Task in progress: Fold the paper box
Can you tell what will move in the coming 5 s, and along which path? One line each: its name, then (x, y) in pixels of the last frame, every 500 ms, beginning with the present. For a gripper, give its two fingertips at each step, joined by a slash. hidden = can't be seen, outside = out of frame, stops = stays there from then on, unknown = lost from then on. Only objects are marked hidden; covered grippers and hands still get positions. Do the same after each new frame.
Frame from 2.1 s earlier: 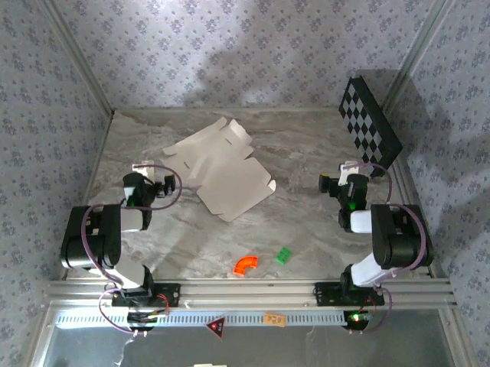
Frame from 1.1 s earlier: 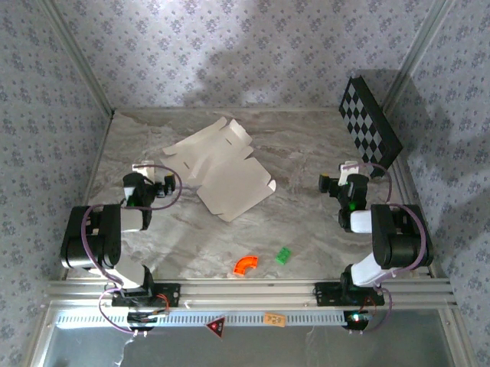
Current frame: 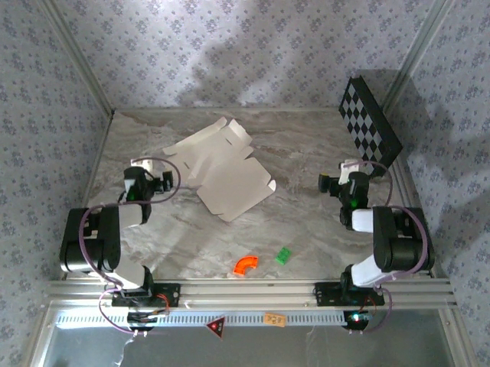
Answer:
paper box: (221, 169) (221, 169) (221, 169) (223, 169) (230, 170) (240, 176) (240, 175) (240, 174) (243, 177) (247, 181) (249, 181)
robot's left gripper: (139, 174)/(165, 172) (147, 163)/(171, 159) (181, 156)/(199, 152) (191, 173)/(207, 167) (202, 170)/(218, 165) (216, 169)/(231, 165) (207, 158)/(223, 152) (197, 176)/(212, 169) (202, 179)/(216, 171) (208, 182)/(223, 174) (212, 188)/(226, 180)
robot's right gripper: (325, 174)/(351, 175) (296, 161)/(322, 156) (243, 183)/(264, 182) (230, 190)/(248, 189) (235, 207)/(252, 205) (235, 219)/(253, 216) (242, 180)/(256, 181) (243, 170)/(253, 173) (251, 182)/(262, 185) stops

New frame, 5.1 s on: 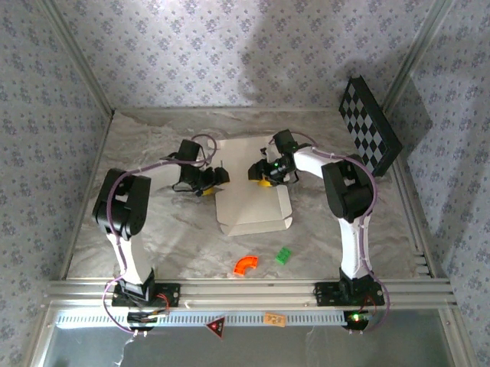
paper box: (249, 181) (250, 181) (251, 181) (252, 182) (254, 184) (254, 186) (253, 187) (253, 187) (253, 187) (253, 189) (252, 195)
robot's left gripper: (213, 190)/(228, 182) (219, 177)/(232, 170) (226, 181)/(238, 173) (228, 181)/(241, 175) (231, 185)/(247, 182) (224, 173)/(240, 169) (214, 156)/(229, 151) (206, 149)/(220, 141) (210, 145)/(222, 137) (211, 153)/(223, 145) (213, 159)/(226, 152)
robot's right gripper: (249, 180)/(258, 184) (248, 180)/(258, 184) (249, 180)/(258, 184) (249, 180)/(258, 184) (252, 184)/(262, 187) (255, 182)/(265, 184) (257, 168)/(266, 171) (250, 155)/(259, 160) (243, 149)/(252, 154) (243, 145)/(251, 150) (243, 156)/(252, 160)

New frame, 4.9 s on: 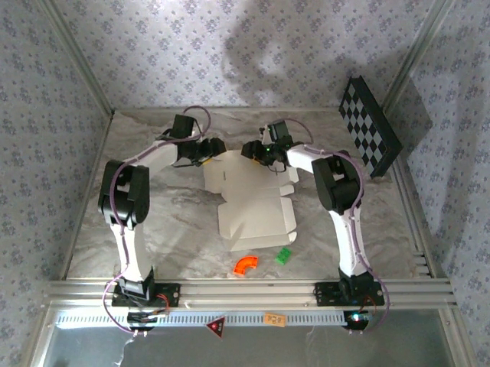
paper box: (252, 195) (253, 196) (254, 196) (255, 196) (254, 196) (252, 196) (249, 195) (242, 188) stops
robot's left gripper: (212, 158)/(224, 151) (216, 153)/(229, 146) (213, 149)/(227, 142) (215, 153)/(229, 146) (227, 155)/(240, 148) (234, 155)/(244, 149) (232, 155)/(242, 148) (216, 149)/(228, 142) (188, 151)/(202, 145) (193, 171)/(202, 166) (200, 173)/(207, 169)
robot's right gripper: (242, 154)/(251, 158) (245, 155)/(253, 159) (246, 155)/(255, 159) (246, 155)/(255, 159) (248, 156)/(255, 160) (251, 159)/(255, 161) (253, 160)/(258, 163) (261, 151)/(267, 154) (264, 170)/(271, 173) (265, 174)/(271, 177) (260, 174)/(266, 177)

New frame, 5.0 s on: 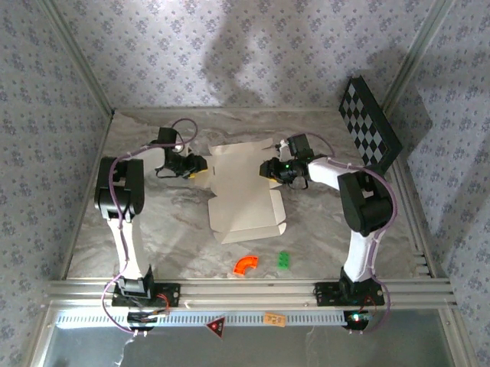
paper box: (242, 188) (247, 187) (251, 183) (252, 178) (251, 172) (251, 169) (253, 181) (253, 188) (249, 181) (245, 178) (242, 190)
robot's left gripper: (200, 173)/(207, 169) (206, 170)/(209, 168) (209, 160)/(209, 159) (213, 143)/(213, 143) (213, 135)/(214, 135) (210, 148)/(210, 148) (207, 158)/(207, 158) (206, 164)/(206, 165) (195, 146)/(202, 163) (180, 128)/(197, 136) (204, 162)/(216, 161)
robot's right gripper: (259, 174)/(266, 177) (259, 178)/(265, 181) (262, 174)/(266, 177) (273, 152)/(279, 153) (292, 127)/(300, 124) (285, 137)/(294, 119) (275, 155)/(277, 143) (271, 169)/(271, 163) (272, 160)/(272, 159) (270, 157)/(271, 157) (274, 173)/(274, 173)

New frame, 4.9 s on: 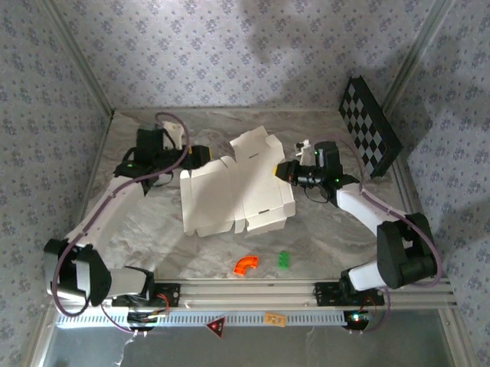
paper box: (241, 188) (247, 196) (255, 197) (260, 197) (258, 196) (258, 195) (260, 194) (260, 194) (260, 193) stops
robot's left gripper: (196, 152)/(210, 152) (214, 184)/(220, 183) (218, 205)/(221, 204) (228, 210)/(231, 210) (231, 209)/(234, 209) (221, 186)/(229, 185) (215, 154)/(228, 158) (219, 150)/(230, 155) (230, 150)/(232, 151) (235, 153)/(236, 153) (238, 156)/(239, 157)
robot's right gripper: (273, 171)/(273, 171) (278, 180)/(279, 180) (287, 183)/(288, 183) (284, 175)/(285, 175) (273, 171)/(274, 171) (268, 167)/(268, 166) (267, 164)/(267, 163) (267, 164)/(267, 163) (268, 161)/(268, 160) (271, 159)/(271, 159) (273, 158)/(273, 158)

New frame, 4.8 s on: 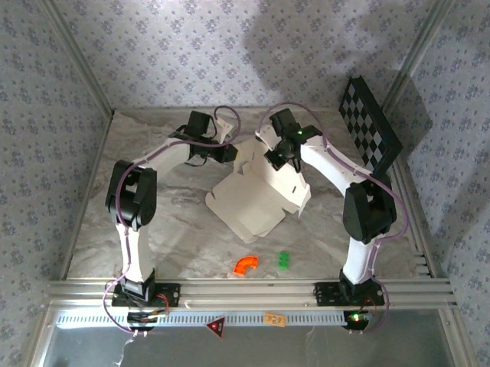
paper box: (260, 190) (260, 190) (259, 193) (256, 195) (253, 196) (250, 198) (248, 200) (247, 198) (250, 195) stops
robot's left gripper: (237, 154)/(238, 155) (237, 160)/(237, 161) (235, 167)/(235, 167) (236, 169)/(236, 169) (237, 169)/(237, 170) (239, 170)/(240, 171) (239, 171)/(239, 171) (230, 171)/(231, 172) (219, 173)/(220, 173) (219, 173)/(221, 173) (216, 182)/(223, 184)
robot's right gripper: (272, 159)/(273, 158) (271, 160)/(272, 159) (269, 164)/(269, 163) (267, 171)/(272, 167) (264, 169)/(273, 162) (267, 159)/(276, 154) (264, 174)/(271, 171) (255, 169)/(261, 166) (249, 162)/(255, 159) (265, 169)/(271, 167) (266, 169)/(270, 167)

